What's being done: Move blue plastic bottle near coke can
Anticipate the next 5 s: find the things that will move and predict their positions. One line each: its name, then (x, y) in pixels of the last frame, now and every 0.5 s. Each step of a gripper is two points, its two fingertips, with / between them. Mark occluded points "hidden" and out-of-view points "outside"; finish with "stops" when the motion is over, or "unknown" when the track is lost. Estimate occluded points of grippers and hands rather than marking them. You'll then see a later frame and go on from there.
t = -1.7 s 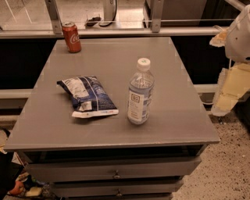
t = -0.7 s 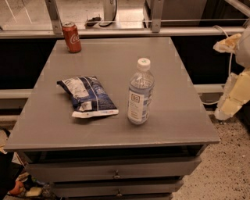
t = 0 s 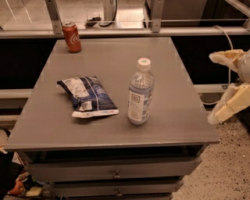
clear plastic water bottle: (140, 95) (140, 95) (140, 95) (140, 95) (140, 95) (140, 94) (140, 94) (139, 93) (141, 86) (146, 69) (152, 40)
yellow two-finger gripper: (210, 57)/(210, 121) (193, 56)/(190, 116) (177, 55)/(173, 114) (162, 57)/(160, 114) (149, 60)/(151, 116) (145, 65)/(145, 109) (142, 71)/(138, 103) (138, 74)/(133, 98) (141, 67)/(135, 90) (146, 52)/(139, 73) (154, 24)/(145, 42)

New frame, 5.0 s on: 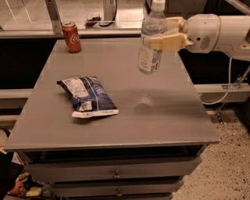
clear plastic water bottle: (152, 40) (139, 33) (127, 26) (117, 21) (115, 18) (113, 16) (108, 20) (102, 26) (97, 30) (99, 31) (102, 33)
yellow two-finger gripper: (154, 24)/(145, 42) (140, 18)/(132, 34) (126, 12)/(118, 26) (116, 7)/(109, 20) (114, 5)/(106, 17) (111, 3)/(104, 15) (106, 8)/(99, 19) (100, 13)/(93, 23) (94, 18)/(87, 27) (96, 20)/(90, 29) (98, 21)/(92, 30)

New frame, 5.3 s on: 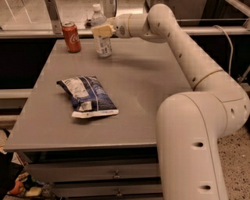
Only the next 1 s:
yellow two-finger gripper: (98, 21)/(91, 30) (97, 21)/(89, 32) (96, 18)/(86, 38)

